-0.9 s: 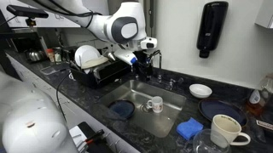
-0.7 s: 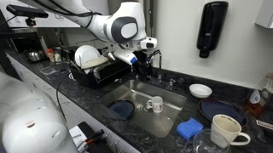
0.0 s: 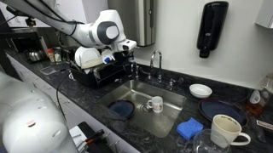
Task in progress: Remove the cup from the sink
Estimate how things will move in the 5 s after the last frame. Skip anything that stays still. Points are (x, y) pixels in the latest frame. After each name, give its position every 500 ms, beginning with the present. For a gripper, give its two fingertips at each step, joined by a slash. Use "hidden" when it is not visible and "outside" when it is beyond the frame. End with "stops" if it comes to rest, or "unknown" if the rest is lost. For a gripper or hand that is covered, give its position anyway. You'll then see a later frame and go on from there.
gripper: (131, 79)/(128, 73) (133, 84)/(132, 77) (135, 89)/(135, 82) (136, 89)/(136, 82) (140, 94)/(140, 87) (142, 96)/(142, 89) (144, 101)/(145, 94) (146, 102)/(147, 95) (148, 103)/(150, 96) (150, 105)/(151, 101) (150, 104)/(150, 102)

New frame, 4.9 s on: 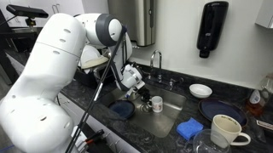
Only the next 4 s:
white patterned mug: (157, 105) (158, 105) (162, 105) (166, 104) (171, 103) (177, 104) (183, 104) (186, 105) (187, 106)
gripper: (150, 104)/(151, 102) (151, 104)/(152, 102) (155, 104)/(156, 103) (159, 104)/(160, 102) (162, 98)/(163, 96) (168, 97)/(169, 95) (176, 100)/(177, 99) (178, 104)/(180, 102) (177, 104)/(183, 98)

